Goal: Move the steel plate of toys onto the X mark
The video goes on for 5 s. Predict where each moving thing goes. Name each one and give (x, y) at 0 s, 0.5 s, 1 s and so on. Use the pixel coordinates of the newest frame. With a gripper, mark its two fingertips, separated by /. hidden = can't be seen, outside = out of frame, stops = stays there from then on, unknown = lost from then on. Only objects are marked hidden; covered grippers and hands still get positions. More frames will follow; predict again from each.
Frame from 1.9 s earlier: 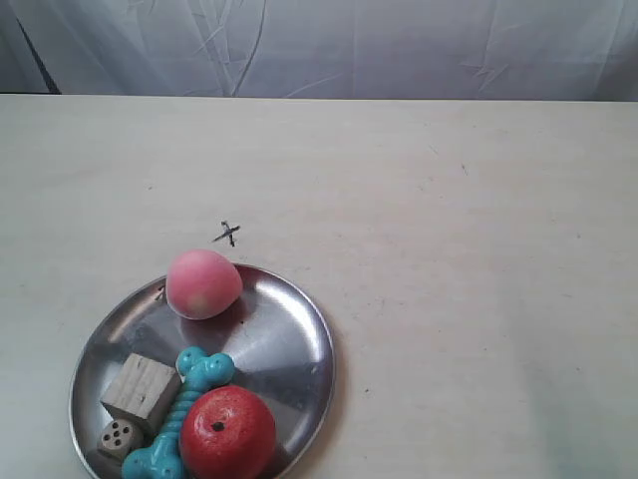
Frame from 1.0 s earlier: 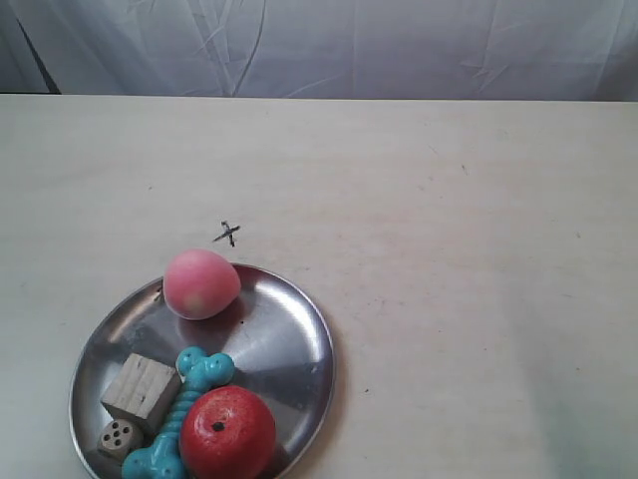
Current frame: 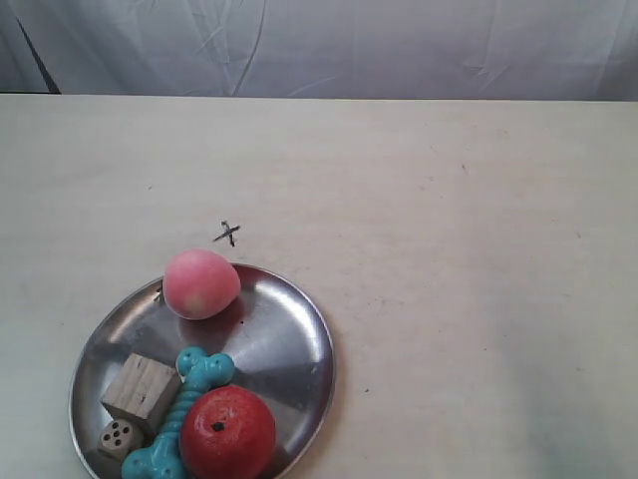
round steel plate: (202, 377) (202, 377) (202, 377) (202, 377) (202, 377) (202, 377) (202, 377) (202, 377) (199, 356) (197, 335) (184, 262)
pink toy peach: (201, 284) (201, 284) (201, 284) (201, 284) (201, 284) (201, 284) (201, 284) (201, 284) (194, 263) (186, 242) (174, 178)
red toy apple: (228, 434) (228, 434) (228, 434) (228, 434) (228, 434) (228, 434) (228, 434) (228, 434) (227, 408) (226, 382) (210, 308)
teal toy bone: (179, 417) (179, 417) (179, 417) (179, 417) (179, 417) (179, 417) (179, 417) (179, 417) (179, 393) (178, 370) (167, 294)
wooden block: (142, 393) (142, 393) (142, 393) (142, 393) (142, 393) (142, 393) (142, 393) (142, 393) (141, 370) (140, 347) (132, 271)
small wooden die: (121, 440) (121, 440) (121, 440) (121, 440) (121, 440) (121, 440) (121, 440) (121, 440) (122, 415) (124, 390) (116, 310)
robot's left gripper: outside (58, 338)/(58, 337) (57, 336)/(58, 336) (67, 362)/(67, 361) (65, 352)/(78, 343) (69, 383)/(91, 367) (74, 384)/(96, 366) (74, 382)/(96, 364) (79, 378)/(86, 373) (86, 353)/(92, 348) (81, 249)/(86, 245)
robot's right gripper: outside (474, 296)/(474, 296) (447, 320)/(447, 320) (407, 369)/(407, 369) (392, 360)/(427, 359) (391, 352)/(423, 353) (364, 381)/(394, 390) (325, 372)/(350, 381) (315, 375)/(320, 376) (314, 355)/(319, 355) (291, 269)/(295, 270)

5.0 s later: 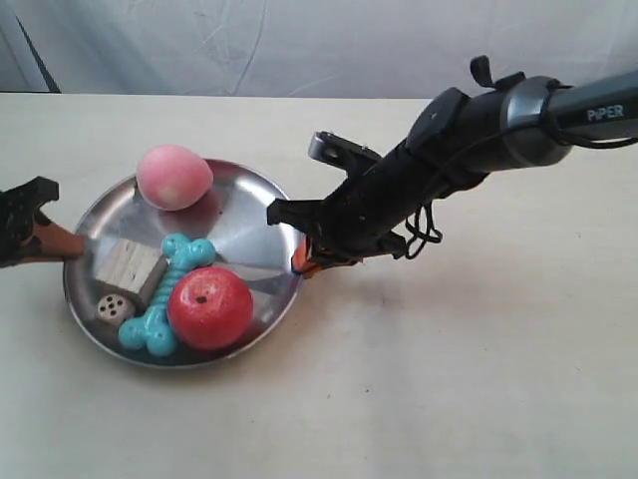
round steel plate: (184, 262) (204, 252) (214, 249) stops
pink toy peach: (174, 178) (179, 180) (175, 201) stops
red toy apple: (210, 308) (226, 286) (233, 278) stops
teal toy bone: (167, 294) (187, 277) (196, 272) stops
wooden block: (132, 271) (155, 256) (166, 249) stops
small wooden die: (116, 310) (138, 291) (149, 283) stops
robot's left gripper: (81, 249)/(86, 245) (124, 239)/(129, 236) (123, 240)/(143, 232) (84, 217)/(108, 209) (52, 115)/(52, 114) outside outside outside outside outside outside
robot's right gripper: (291, 269)/(295, 270) (303, 245)/(307, 246) (291, 253)/(319, 260) (321, 245)/(351, 246) (357, 155)/(358, 155) (539, 79)/(539, 79) outside outside outside outside outside

